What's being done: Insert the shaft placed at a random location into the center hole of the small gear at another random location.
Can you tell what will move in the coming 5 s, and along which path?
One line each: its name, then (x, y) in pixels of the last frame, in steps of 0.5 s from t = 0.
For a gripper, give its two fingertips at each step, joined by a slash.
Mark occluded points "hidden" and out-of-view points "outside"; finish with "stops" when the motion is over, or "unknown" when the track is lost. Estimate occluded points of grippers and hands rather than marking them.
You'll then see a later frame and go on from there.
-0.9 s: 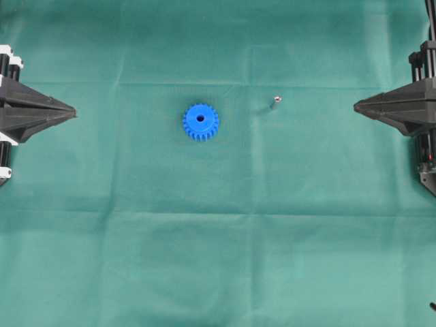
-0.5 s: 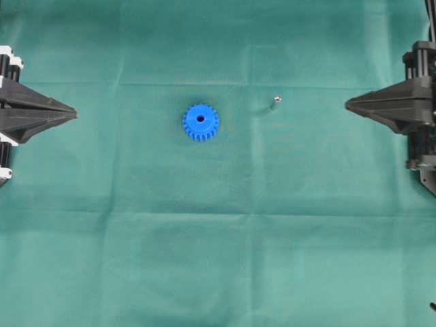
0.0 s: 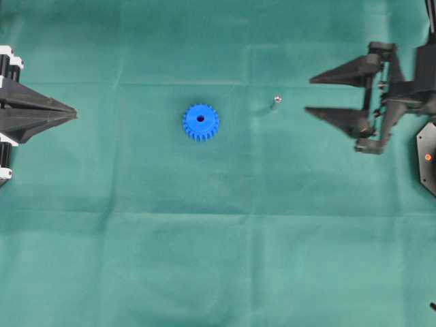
small metal shaft: (276, 102) (276, 102) (276, 102) (276, 102) (276, 95) (277, 90) (267, 92) (241, 97) (214, 104) (198, 109) (198, 111)
robot's right gripper: (301, 112)/(306, 74) (278, 109)/(287, 74) (266, 111)/(276, 78) (269, 97)/(271, 92) (268, 94)/(270, 89) (272, 86)/(273, 80) (268, 84)/(269, 79) (226, 95)/(228, 89) (193, 106)/(194, 100) (189, 106)/(190, 100) (187, 108)/(188, 103)

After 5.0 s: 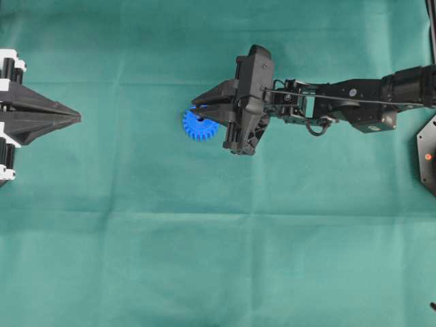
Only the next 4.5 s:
small metal shaft: (198, 111) (194, 112) (198, 110) (198, 111) (200, 116) (200, 118) stops
robot's right gripper: (187, 108)/(188, 103) (184, 109)/(185, 104) (188, 107)/(188, 102) (188, 109)/(189, 104) (189, 114)/(189, 109) (190, 118)/(190, 113) (188, 119)/(189, 113) (186, 134)/(191, 99) (186, 126)/(191, 93) (207, 128)/(212, 95)

